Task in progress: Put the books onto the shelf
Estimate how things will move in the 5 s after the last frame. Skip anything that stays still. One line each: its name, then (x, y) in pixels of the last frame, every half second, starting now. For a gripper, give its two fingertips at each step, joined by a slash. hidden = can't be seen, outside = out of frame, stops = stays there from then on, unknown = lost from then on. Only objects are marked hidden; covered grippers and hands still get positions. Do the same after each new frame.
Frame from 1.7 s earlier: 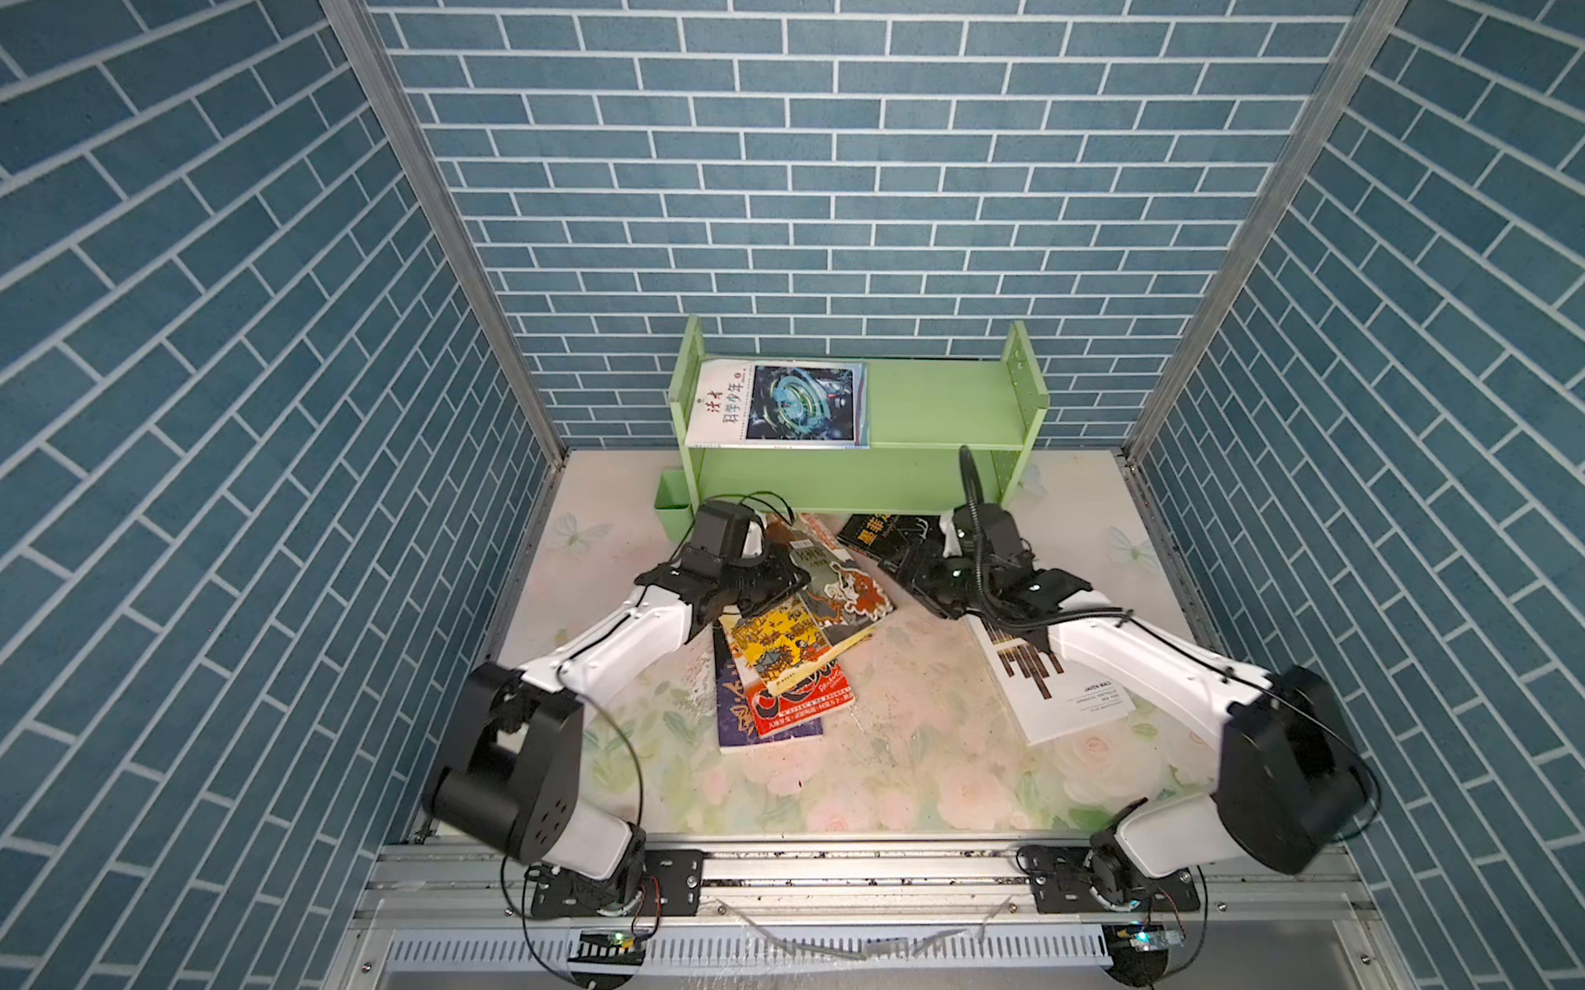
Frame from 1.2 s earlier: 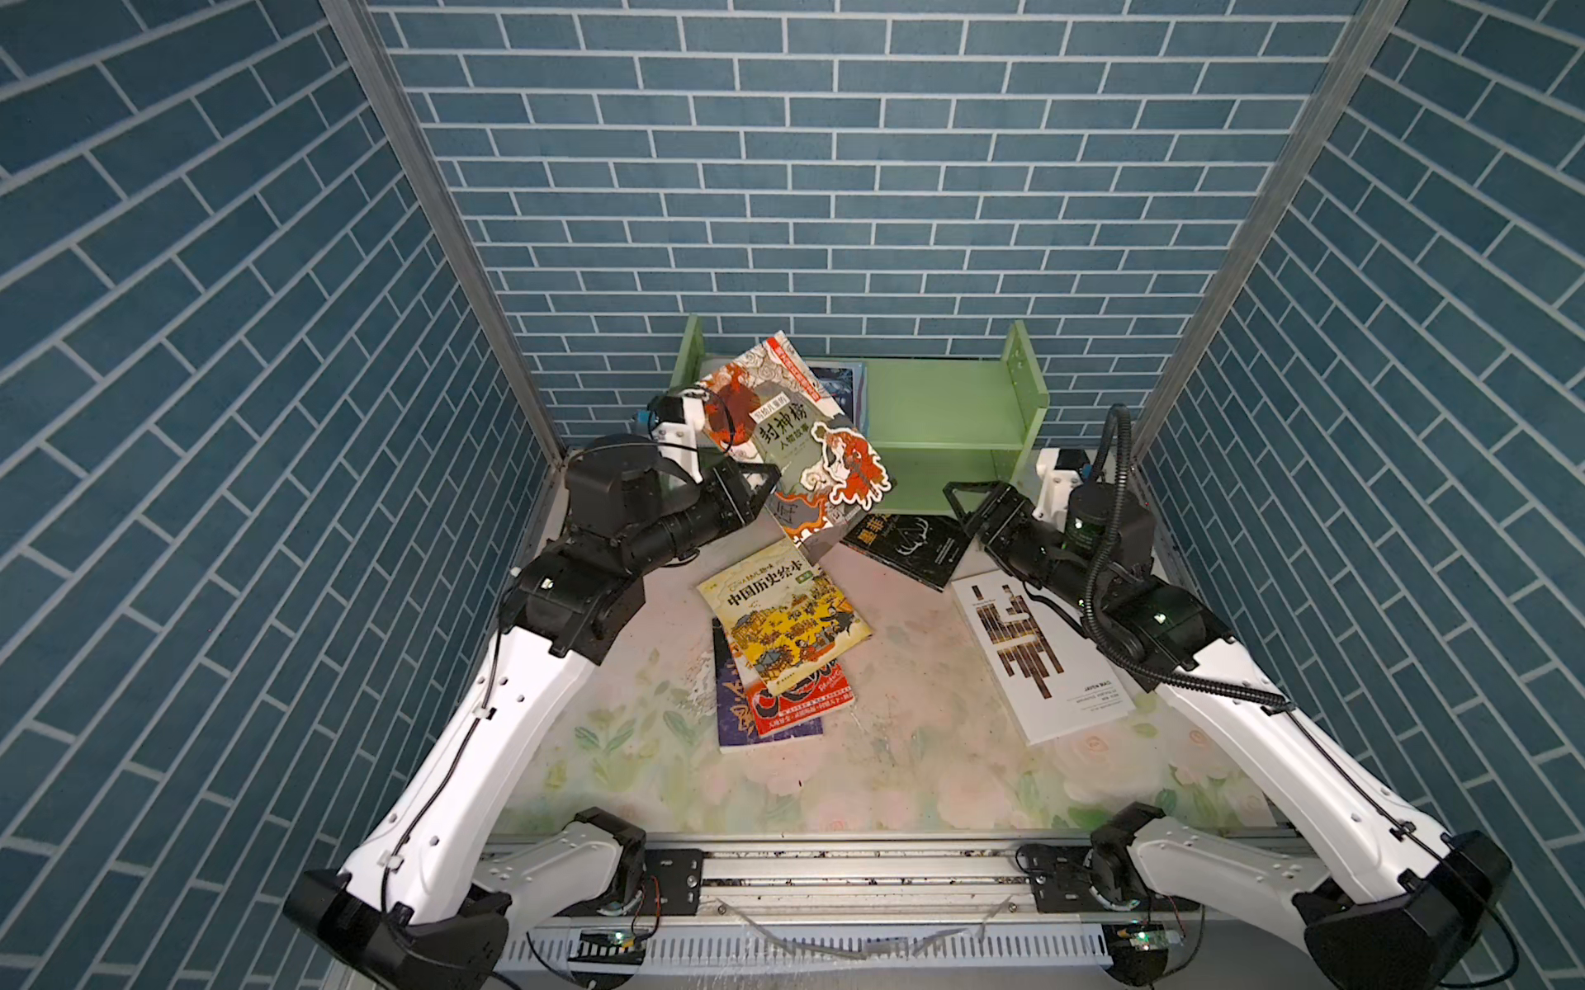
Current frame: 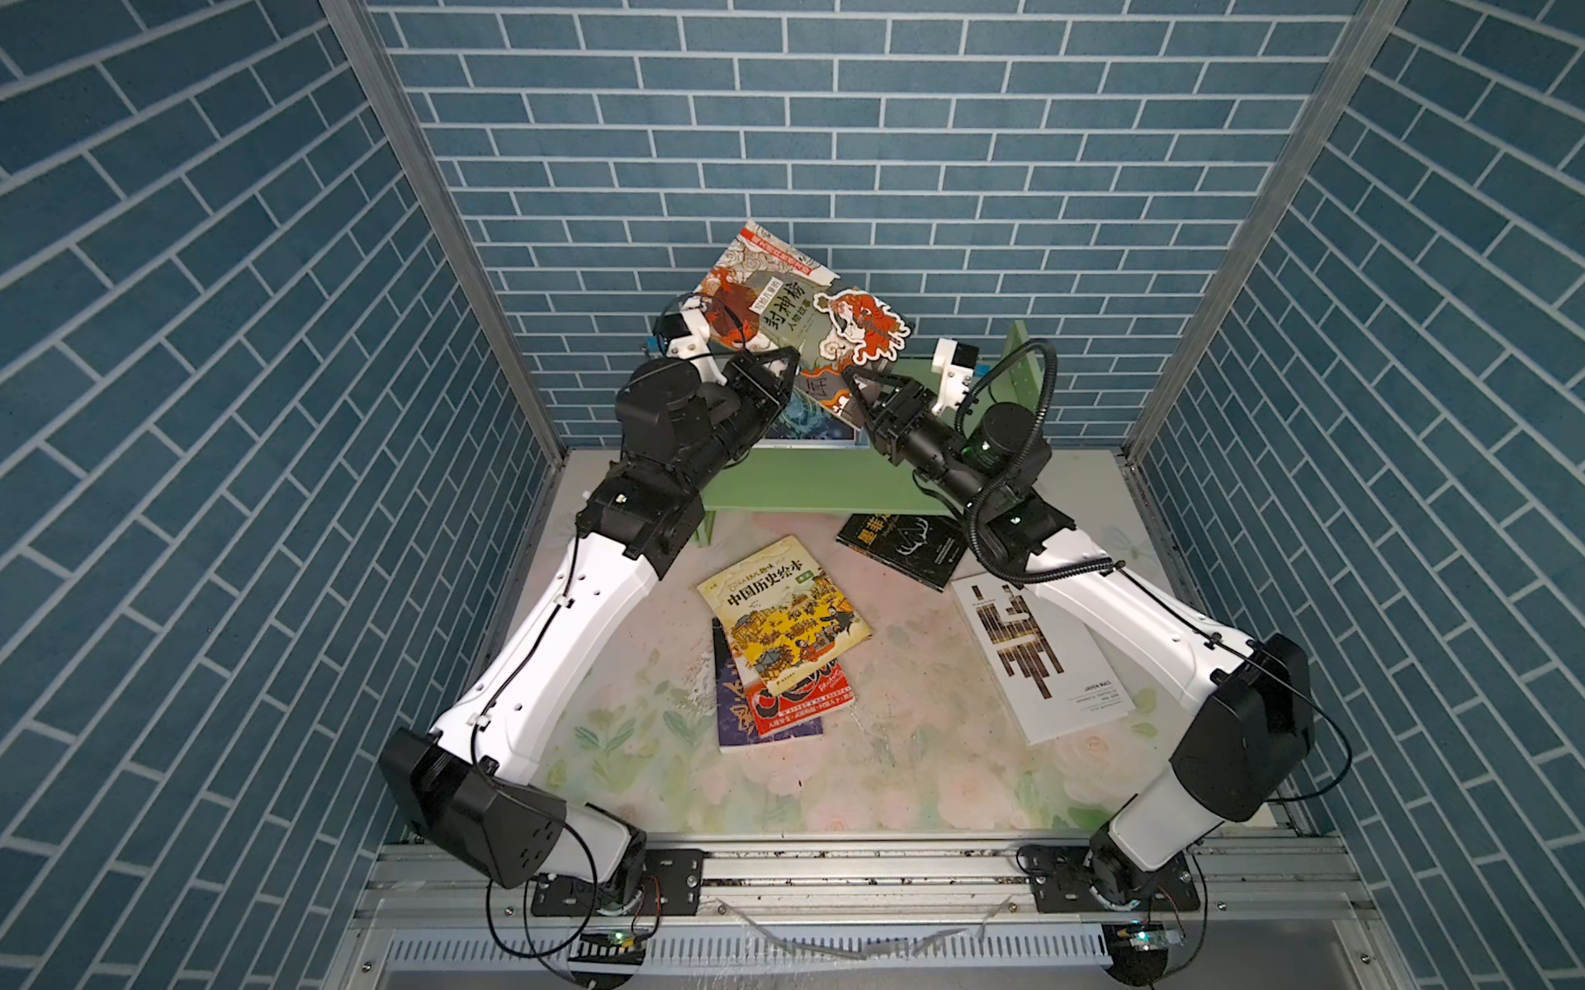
grey book with red cartoon figure: (795, 324) (817, 347) (815, 364) (798, 381) (781, 398) stops
robot's left gripper: (794, 354)/(795, 352) (782, 396)/(811, 360) (722, 412)/(741, 370) (729, 383)/(730, 375) (714, 408)/(715, 405) (721, 416)/(722, 413) (730, 405)/(731, 402) stops
robot's right gripper: (847, 369)/(850, 386) (860, 373)/(860, 374) (862, 385)/(862, 386) (853, 379)/(853, 380) (854, 390)/(859, 404) (865, 405)/(870, 419) (878, 410)/(882, 423) (879, 409)/(884, 422) (867, 419)/(873, 431) stops

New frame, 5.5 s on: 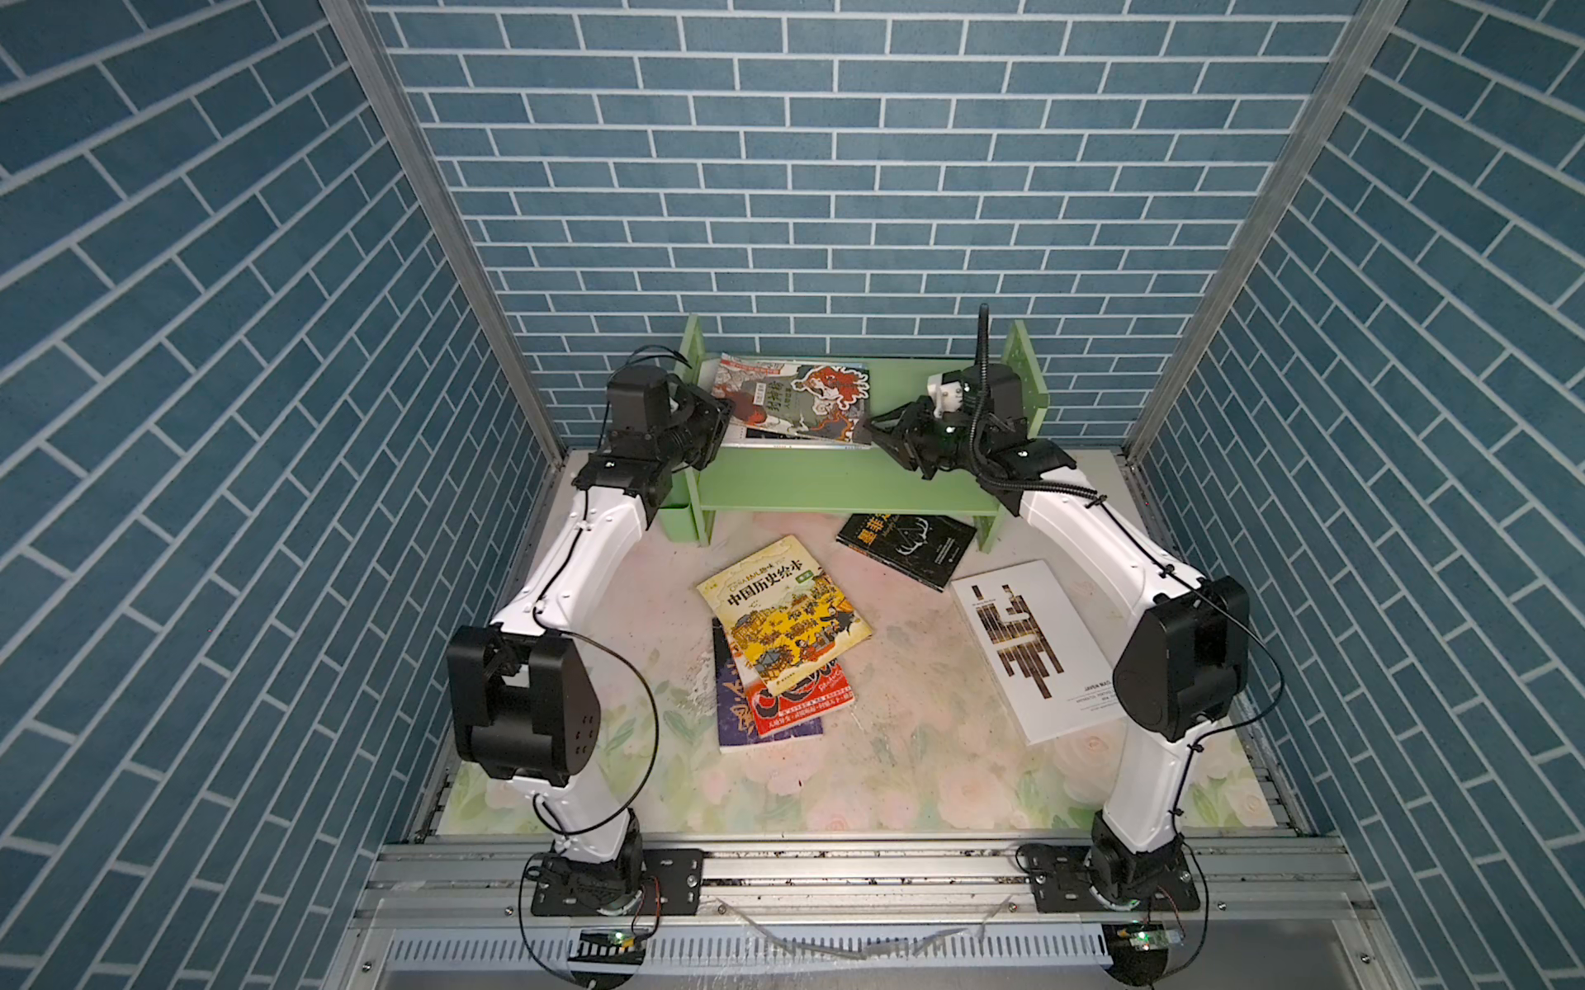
grey book with red cartoon figure: (790, 398) (788, 396) (805, 480) (823, 563) (838, 611) (851, 636) (859, 651) (859, 651) (864, 650) (874, 648) (884, 646)
yellow picture book: (783, 614) (783, 614) (783, 614) (783, 614) (783, 614) (783, 614) (783, 614) (785, 614) (781, 594) (764, 544) (748, 495)
robot's left gripper: (731, 406)/(732, 402) (730, 402)/(731, 398) (744, 389)/(745, 385) (769, 475)/(771, 471) (788, 613)/(790, 611) (815, 598)/(823, 590) (739, 591)/(778, 555) (707, 618)/(735, 582) (721, 588)/(730, 574) (722, 567)/(724, 565) (704, 439)/(706, 439)
robot's right gripper: (865, 423)/(871, 434) (865, 423)/(871, 434) (889, 403)/(897, 418) (951, 383)/(962, 403) (951, 461)/(966, 480) (895, 570)/(916, 581) (869, 603)/(896, 613) (836, 583)/(869, 593) (826, 604)/(858, 614) (832, 594)/(863, 604) (854, 452)/(885, 463)

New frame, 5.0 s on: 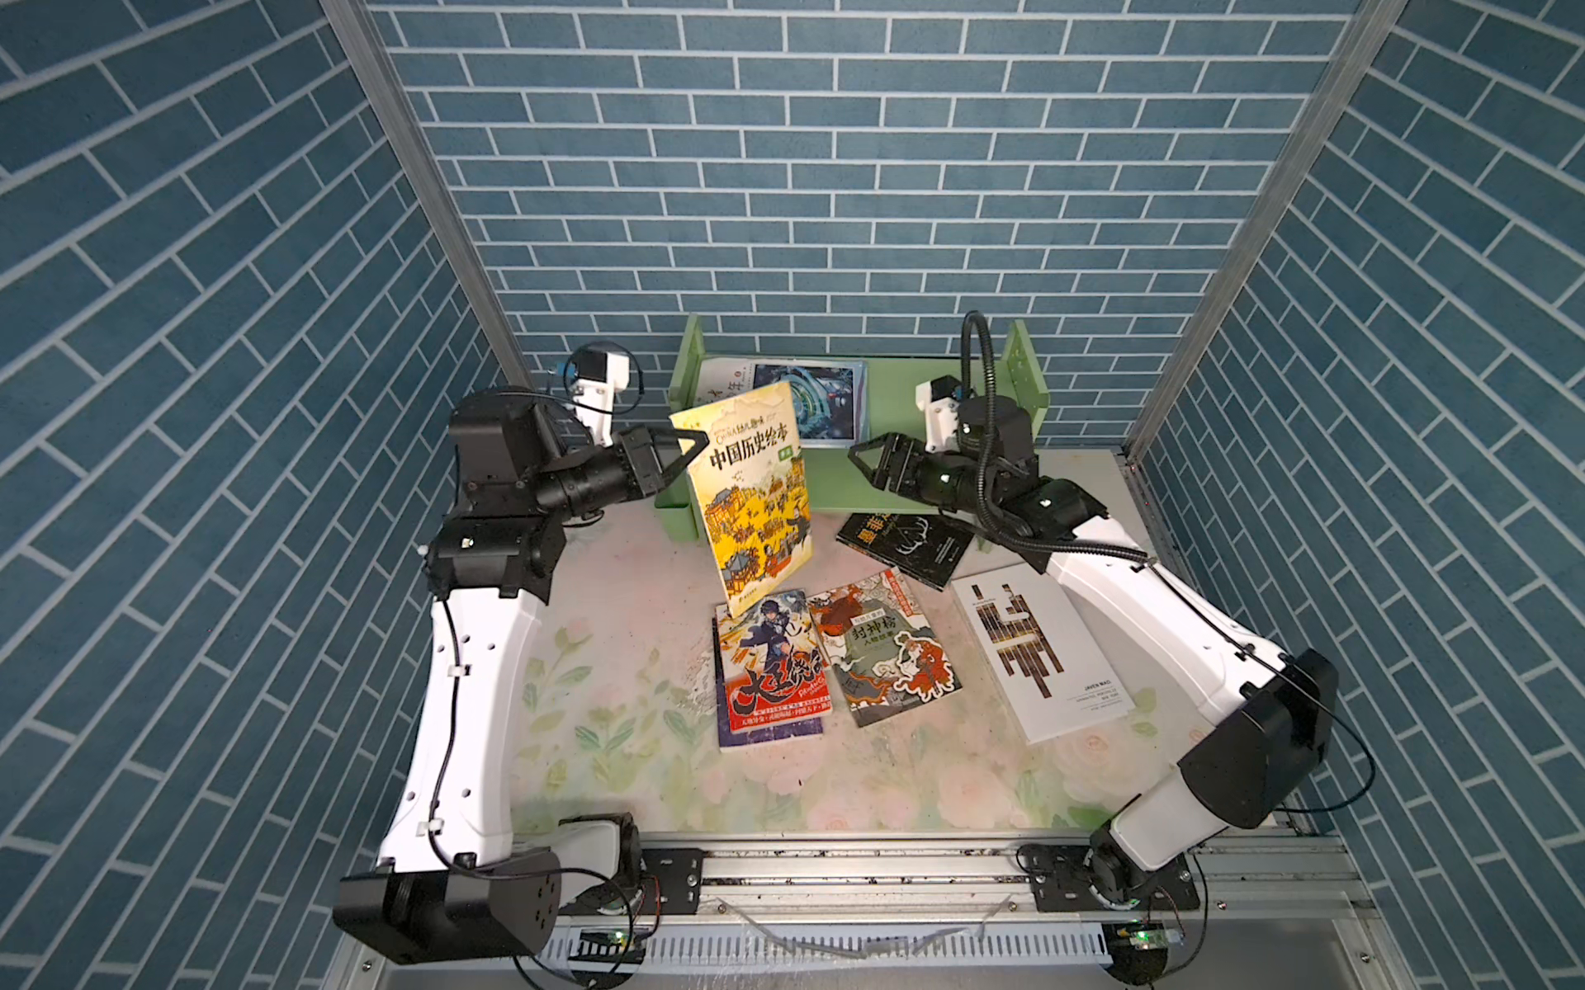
yellow picture book: (748, 495) (767, 442) (785, 390) (788, 380) (788, 390) stops
robot's left gripper: (704, 438)/(706, 438) (727, 284)/(728, 282) (743, 308)/(744, 306) (734, 383)/(736, 381) (728, 389)/(730, 387) (740, 392)/(742, 390) (735, 401)/(736, 399) (730, 404)/(732, 402) (739, 403)/(740, 401) (737, 405)/(740, 401) (718, 433)/(745, 387)
robot's right gripper: (855, 451)/(885, 463) (877, 393)/(904, 415) (856, 393)/(879, 417) (855, 394)/(875, 420) (863, 411)/(888, 439) (879, 372)/(904, 399) (863, 384)/(888, 410) (847, 387)/(873, 413) stops

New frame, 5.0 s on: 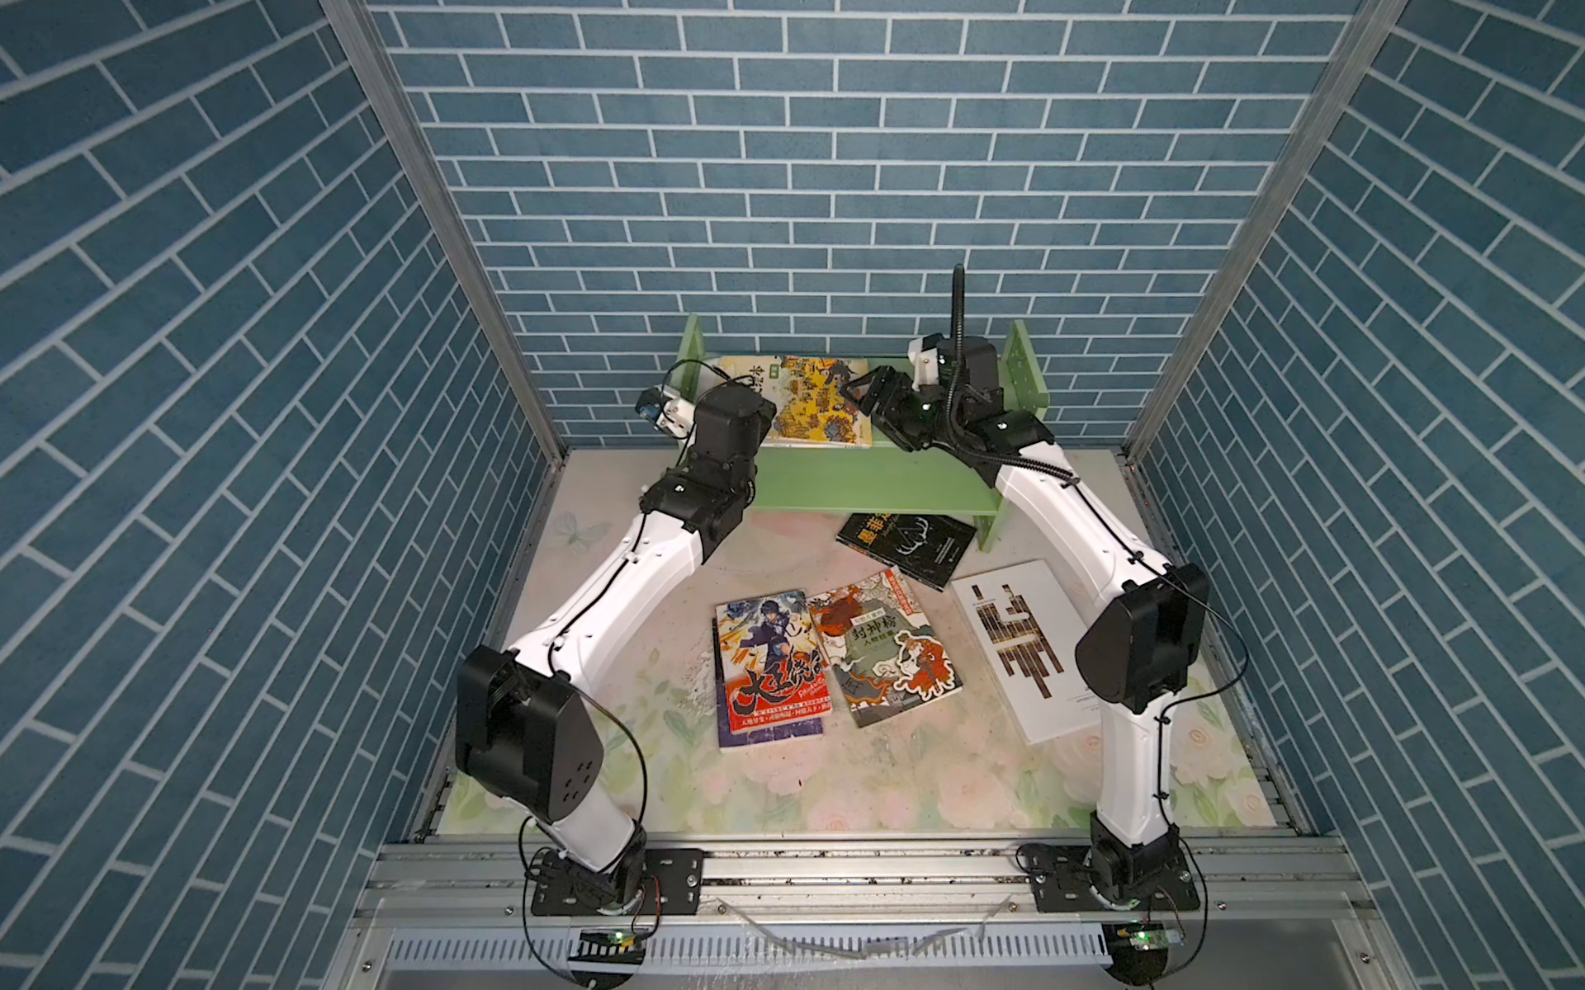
robot's left gripper: (718, 433)/(745, 387) (690, 436)/(726, 378) (664, 435)/(709, 382) (684, 465)/(729, 419) (656, 485)/(697, 435) (651, 502)/(689, 452) (670, 500)/(708, 456) (717, 552)/(760, 522) (807, 626)/(857, 621) (820, 642)/(867, 638) (817, 642)/(865, 638)
robot's right gripper: (842, 390)/(868, 415) (841, 383)/(868, 409) (840, 392)/(868, 416) (840, 394)/(870, 417) (841, 397)/(872, 418) (853, 401)/(889, 417) (861, 408)/(897, 423) (892, 490)/(929, 501) (930, 621)/(969, 630) (931, 661)/(962, 662) (918, 658)/(935, 659)

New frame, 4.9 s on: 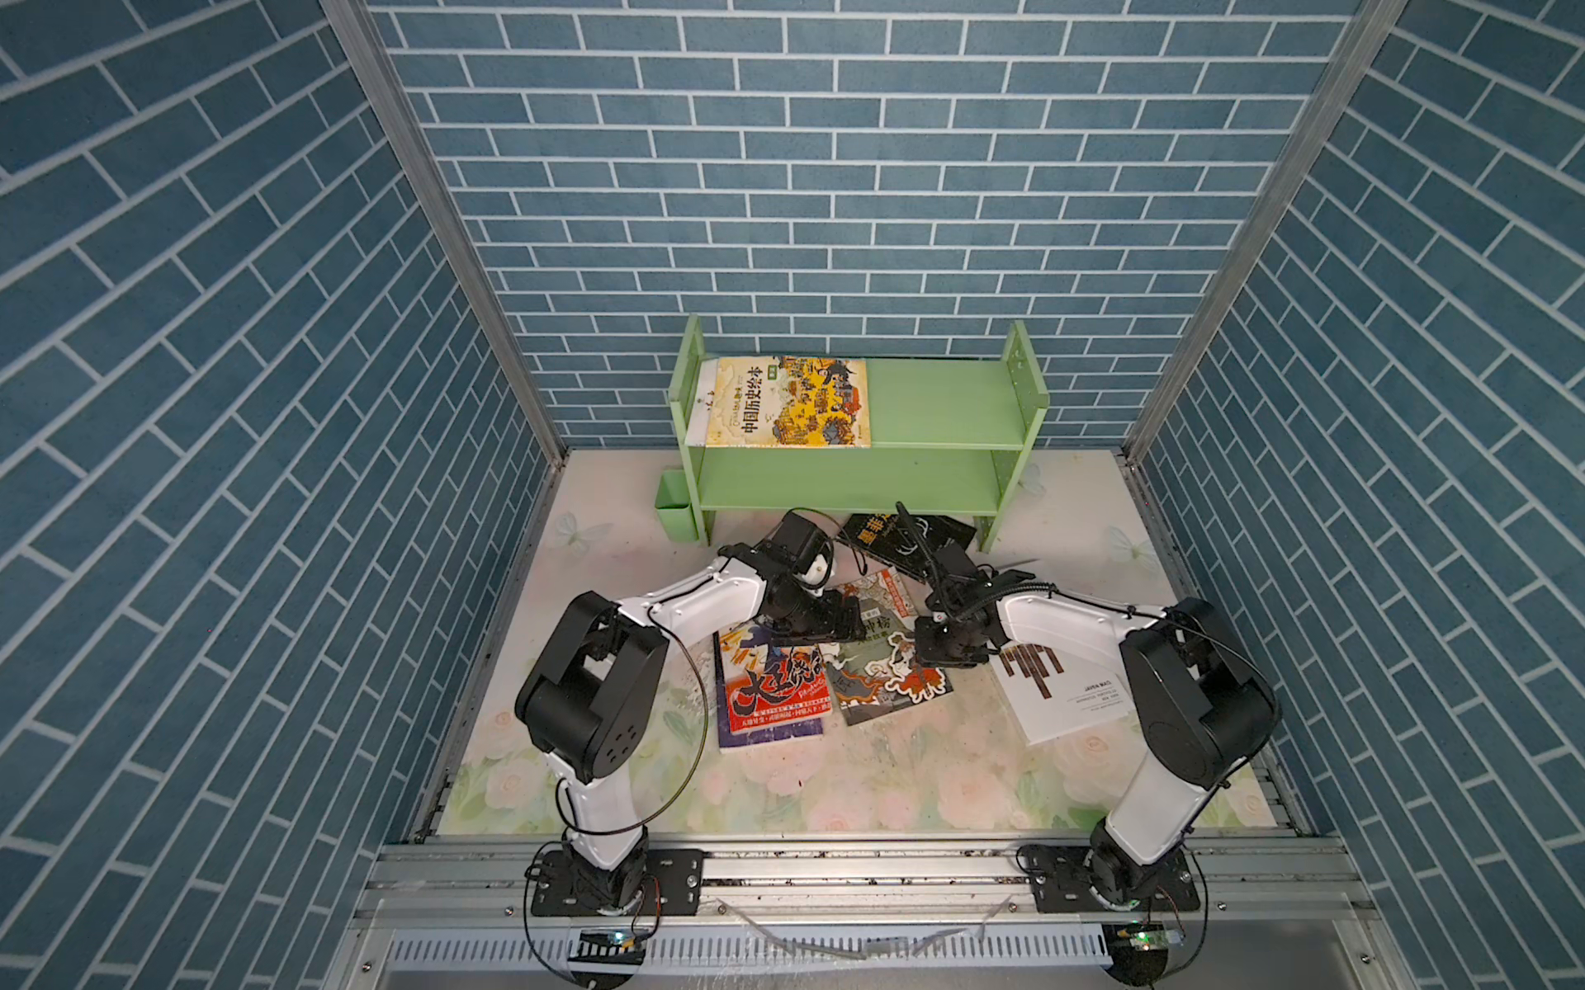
grey book with red cartoon figure: (879, 646) (877, 643) (877, 643) (879, 643) (883, 640) (897, 633) (901, 619) (904, 604) (923, 537) (925, 367) (863, 284)
red and blue comic book: (773, 661) (773, 661) (770, 661) (728, 663) stops
dark purple book: (765, 678) (765, 678) (763, 678) (718, 681) stops
robot's left gripper: (817, 641)/(865, 638) (826, 647)/(876, 641) (823, 659)/(875, 652) (793, 667)/(845, 653) (830, 652)/(872, 631) (855, 643)/(881, 621) (861, 616)/(863, 615) (880, 584)/(883, 583) (892, 521)/(895, 521) (864, 363)/(867, 362) (819, 309)/(821, 307)
robot's right gripper: (919, 659)/(939, 660) (926, 656)/(943, 657) (919, 627)/(939, 632) (900, 636)/(920, 640) (892, 632)/(910, 635) (878, 623)/(895, 627) (892, 625)/(909, 630) (908, 569)/(927, 577) (973, 454)/(1007, 475) (1001, 391)/(1045, 424) (901, 367)/(922, 401)

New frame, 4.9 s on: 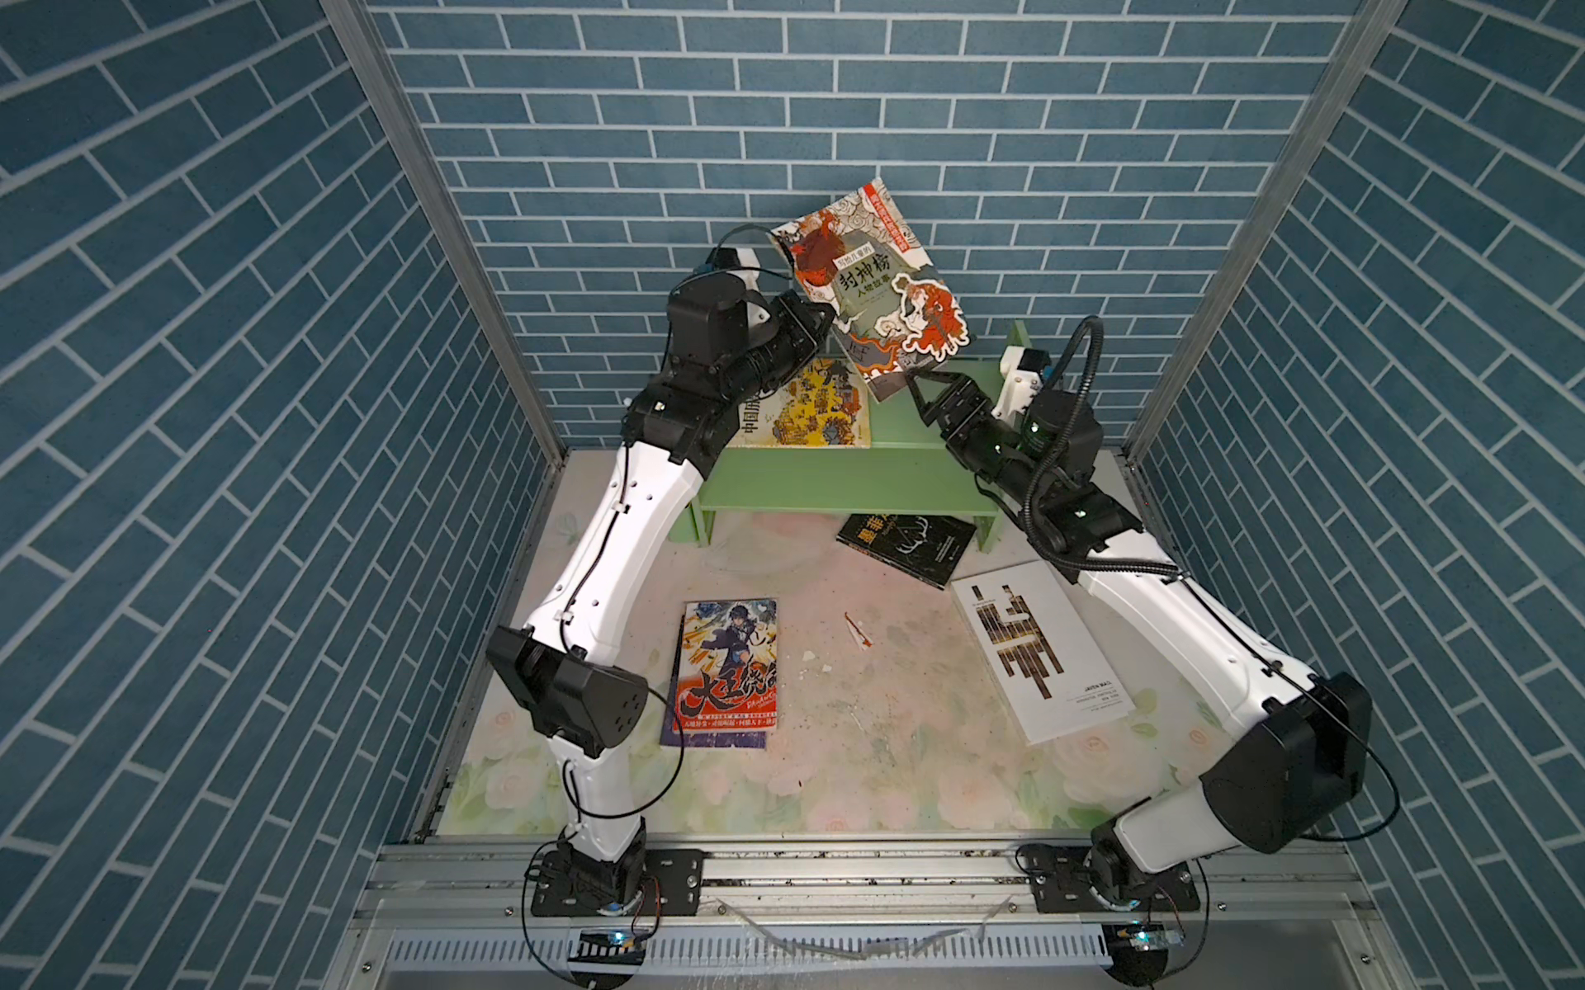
grey book with red cartoon figure: (869, 290) (839, 261) (828, 262) (829, 282) (840, 287) (834, 299) (803, 331) (781, 355) (788, 375) (797, 383) (797, 387)
robot's left gripper: (828, 310)/(830, 308) (801, 293)/(803, 291) (793, 282)/(795, 278) (790, 306)/(799, 286) (758, 337)/(770, 303) (771, 323)/(772, 319) (738, 337)/(739, 334) (728, 367)/(729, 364) (739, 383)/(740, 380) (748, 389)/(749, 387) (745, 400)/(746, 397)
robot's right gripper: (912, 372)/(937, 406) (888, 314)/(893, 346) (873, 323)/(874, 356) (864, 309)/(864, 310) (892, 316)/(892, 317) (897, 327)/(896, 328) (897, 333)/(902, 358) (898, 381)/(907, 405) (881, 384)/(894, 404) (873, 405)/(892, 423) (865, 398)/(885, 416)

